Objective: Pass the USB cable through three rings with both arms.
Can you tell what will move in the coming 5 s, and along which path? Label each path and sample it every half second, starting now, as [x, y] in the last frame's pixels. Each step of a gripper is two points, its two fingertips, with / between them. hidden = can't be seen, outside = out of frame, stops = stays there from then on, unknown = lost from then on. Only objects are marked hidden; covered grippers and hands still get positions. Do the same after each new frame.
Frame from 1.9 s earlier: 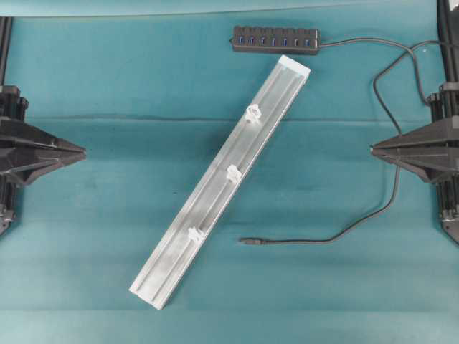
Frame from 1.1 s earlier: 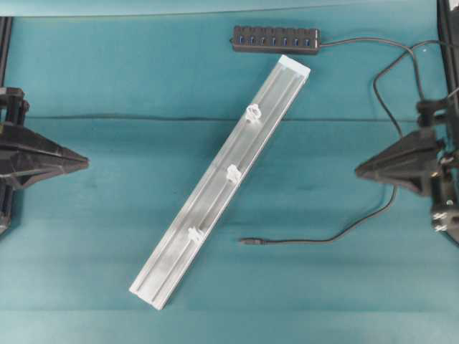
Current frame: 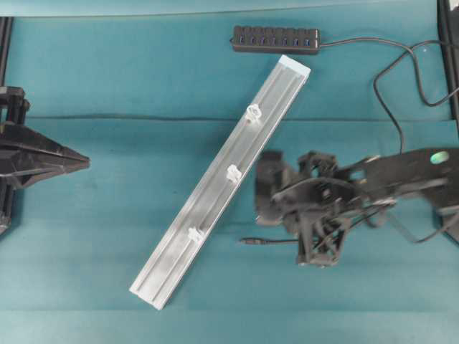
black USB cable: [393, 123] [393, 123] [393, 123] [392, 123] [393, 121] [397, 111] [402, 96] [402, 71] [401, 46] [385, 41] [375, 38]
robot's left gripper: [83, 161]/[83, 161] [82, 158]/[82, 158] [82, 157]/[82, 157] [82, 156]/[82, 156] [70, 150]/[70, 150] [65, 150]/[65, 150] stops
robot's right gripper: [284, 234]/[284, 212] [284, 259]/[282, 219] [271, 264]/[269, 225] [272, 259]/[271, 237] [274, 254]/[273, 248] [290, 221]/[290, 215] [312, 159]/[312, 152] [332, 80]/[331, 74] [331, 43]/[329, 37] [299, 66]/[295, 61] [290, 84]/[286, 79]

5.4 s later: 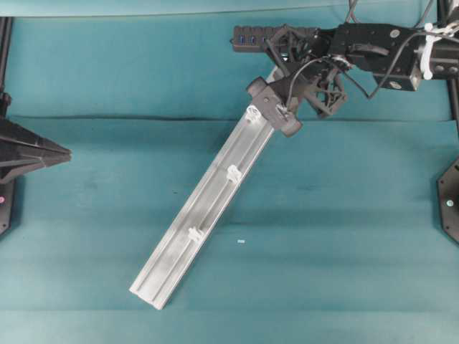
robot's left gripper: [64, 153]/[64, 153] [66, 150]/[66, 150] [110, 146]/[110, 146] [152, 105]/[158, 153] [205, 91]/[220, 129] [223, 110]/[241, 141] [234, 115]/[251, 146] [240, 112]/[257, 144] [238, 112]/[252, 146] [238, 105]/[252, 137] [244, 107]/[256, 133]
robot's right gripper: [283, 88]/[280, 83] [269, 105]/[265, 101] [263, 110]/[259, 105] stops

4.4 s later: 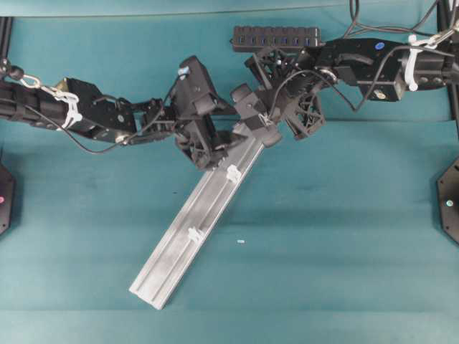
black USB cable: [362, 34] [362, 34] [361, 34] [359, 35] [354, 36] [341, 38] [325, 40] [321, 42] [318, 43] [316, 44] [311, 47]
robot's left gripper: [238, 107]/[252, 139] [244, 106]/[256, 134] [248, 117]/[251, 123] [246, 122]/[248, 126] [238, 131]/[240, 135] [221, 133]/[223, 137] [221, 133]/[223, 137] [221, 132]/[223, 137] [217, 127]/[226, 147] [172, 133]/[188, 170] [150, 126]/[164, 164]
robot's right gripper: [261, 111]/[258, 106] [260, 110]/[257, 105] [259, 112]/[256, 107] [258, 111]/[255, 106] [268, 128]/[257, 87] [258, 136]/[246, 94] [245, 140]/[233, 99] [232, 124]/[230, 118] [246, 128]/[243, 123] [254, 134]/[251, 129] [270, 140]/[267, 136]

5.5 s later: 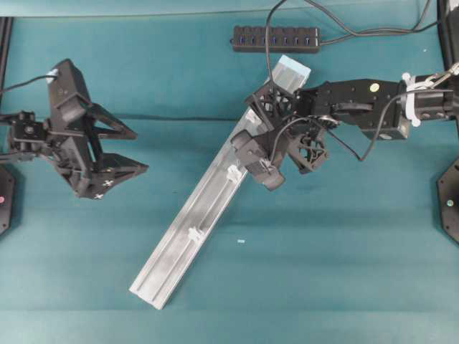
black USB cable: [308, 49] [305, 54] [303, 58] [302, 61] [301, 63] [300, 65] [298, 68] stops
robot's left gripper: [137, 130]/[150, 169] [120, 129]/[132, 169] [119, 127]/[130, 167] [119, 127]/[130, 167] [118, 128]/[129, 167] [118, 128]/[129, 168] [118, 128]/[130, 167] [132, 143]/[141, 181] [179, 154]/[188, 192] [211, 160]/[224, 195] [220, 166]/[234, 199]
robot's right gripper: [269, 144]/[266, 139] [266, 153]/[262, 149] [256, 156]/[252, 151] [247, 157]/[243, 153] [246, 162]/[242, 157] [254, 160]/[250, 156] [244, 168]/[240, 164] stops

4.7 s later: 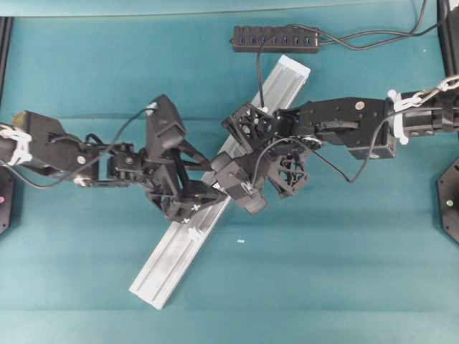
black USB cable: [298, 70] [298, 70] [298, 70] [298, 70] [296, 72] [295, 74] [294, 75] [293, 77] [293, 77] [291, 79] [290, 83]
robot's left gripper: [215, 163]/[229, 198] [221, 167]/[235, 198] [229, 178]/[231, 183] [228, 179]/[230, 184] [221, 189]/[223, 194] [205, 195]/[207, 199] [205, 195]/[206, 199] [204, 195]/[206, 199] [202, 195]/[203, 199] [176, 185]/[190, 216] [137, 186]/[149, 222]
robot's right gripper: [241, 167]/[237, 162] [241, 167]/[237, 162] [241, 167]/[237, 162] [240, 167]/[237, 162] [254, 185]/[241, 142] [245, 191]/[232, 147] [227, 197]/[210, 158] [222, 185]/[217, 173] [220, 184]/[217, 180] [216, 185]/[213, 181] [221, 197]/[217, 194]

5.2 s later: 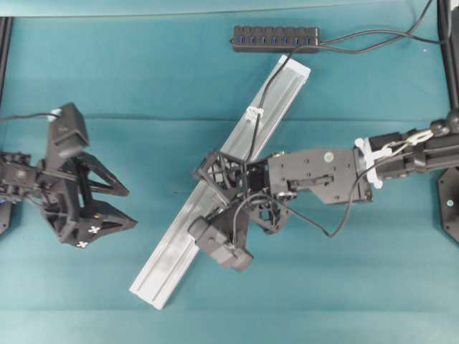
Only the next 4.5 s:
black USB cable: [290, 85] [289, 90] [288, 97] stops
robot's left gripper: [129, 187]/[138, 224] [126, 184]/[134, 221] [124, 186]/[133, 220] [140, 205]/[143, 239] [166, 215]/[174, 247] [176, 220]/[187, 252] [181, 226]/[189, 248] [189, 239]/[190, 243] stops
robot's right gripper: [222, 204]/[217, 201] [211, 212]/[207, 209] [202, 232]/[198, 229] [199, 228]/[195, 224] [199, 226]/[196, 222] [200, 225]/[196, 221] [199, 225]/[196, 221] [200, 225]/[196, 221] [199, 225]/[195, 221] [219, 244]/[193, 213]

